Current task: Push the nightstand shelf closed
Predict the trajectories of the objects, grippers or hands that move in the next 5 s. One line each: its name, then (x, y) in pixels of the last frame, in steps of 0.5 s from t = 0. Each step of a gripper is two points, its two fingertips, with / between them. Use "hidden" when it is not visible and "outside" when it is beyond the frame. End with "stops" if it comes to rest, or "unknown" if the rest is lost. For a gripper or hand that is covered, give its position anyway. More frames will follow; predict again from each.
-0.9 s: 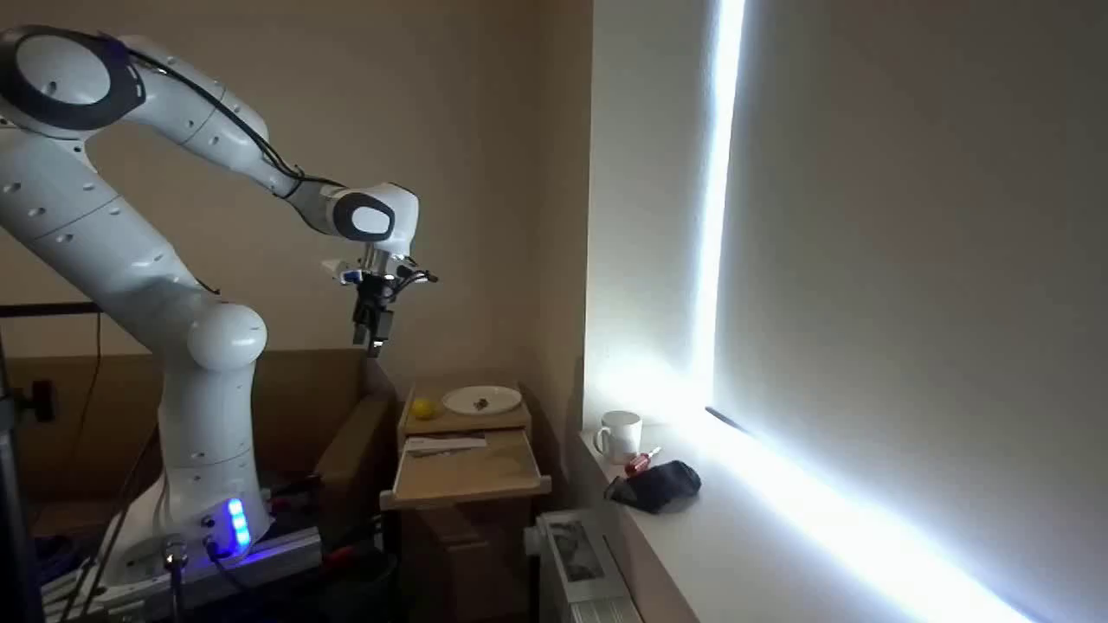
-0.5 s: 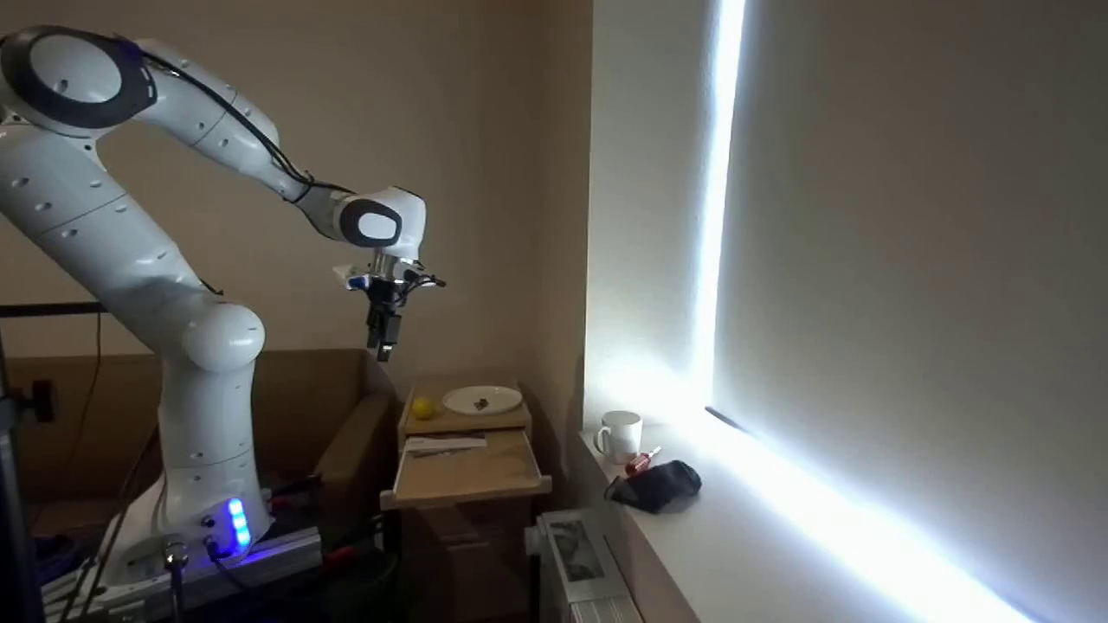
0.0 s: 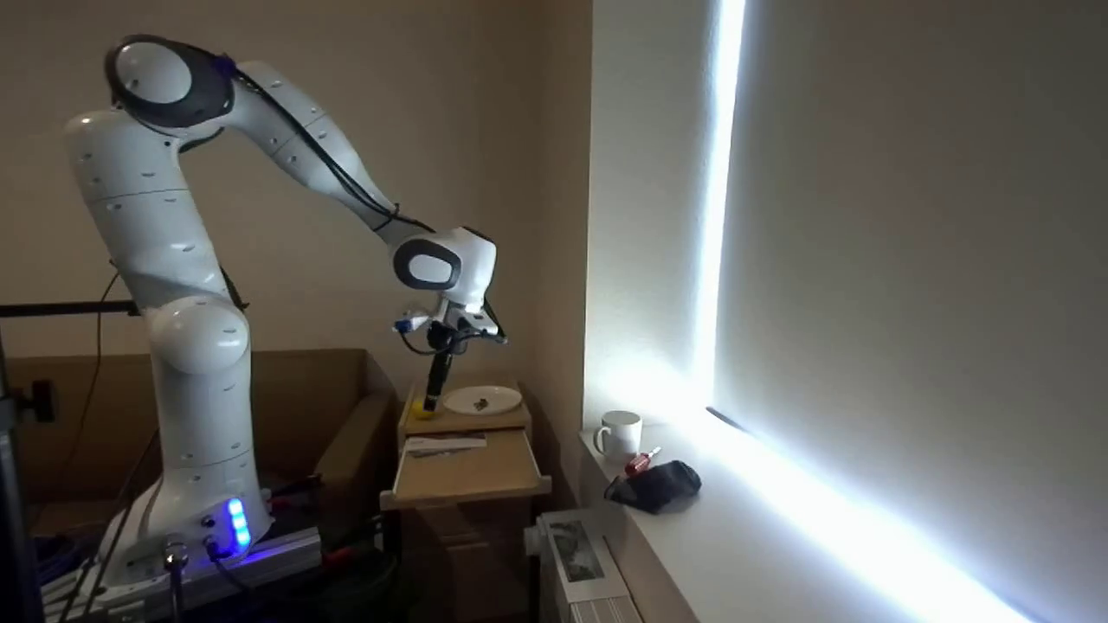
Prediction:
wooden nightstand pull-out shelf: (466, 469) (466, 469) (466, 469) (466, 469) (466, 469) (466, 469) (466, 466) (466, 457) (464, 448) stops
black robot gripper: (428, 410)/(431, 396) (445, 456)/(452, 437) (461, 469)/(463, 452) (462, 499)/(461, 480) (450, 523)/(450, 504) (457, 533)/(454, 514) (459, 530)/(455, 513) (449, 520)/(445, 505) (430, 498)/(428, 486) (421, 479)/(419, 468) (437, 488)/(431, 477)

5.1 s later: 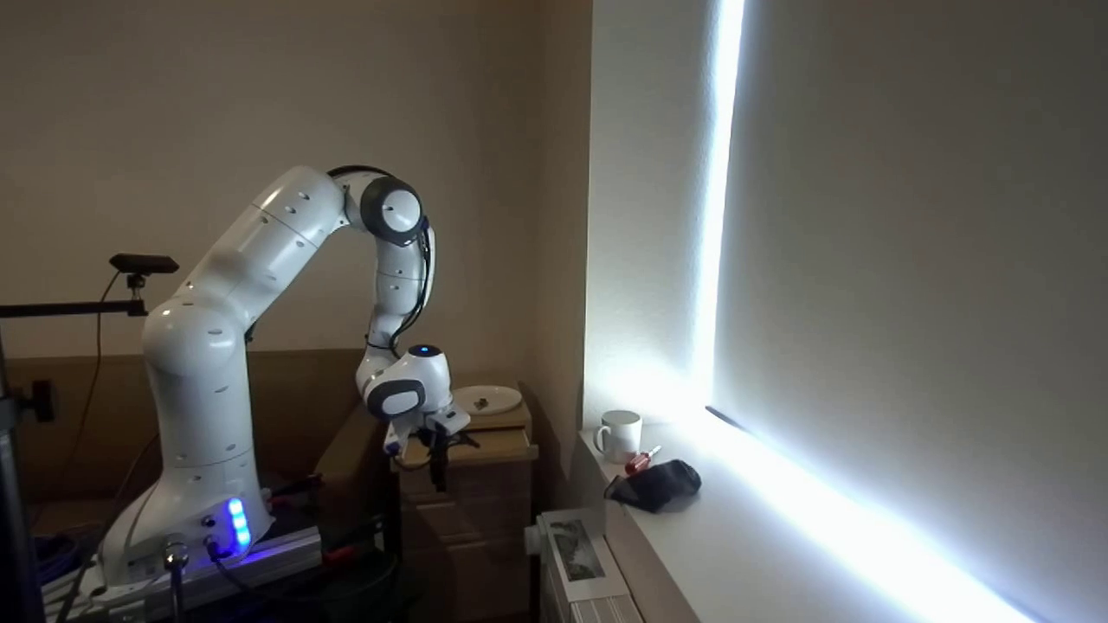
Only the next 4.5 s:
black robot gripper: (441, 491)/(435, 479) (444, 494)/(437, 482) (459, 481)/(452, 471) (459, 485)/(452, 474) (466, 480)/(458, 469) (460, 498)/(453, 483) (456, 503)/(451, 487) (449, 505)/(444, 491) (439, 492)/(437, 481) (422, 479)/(422, 469)

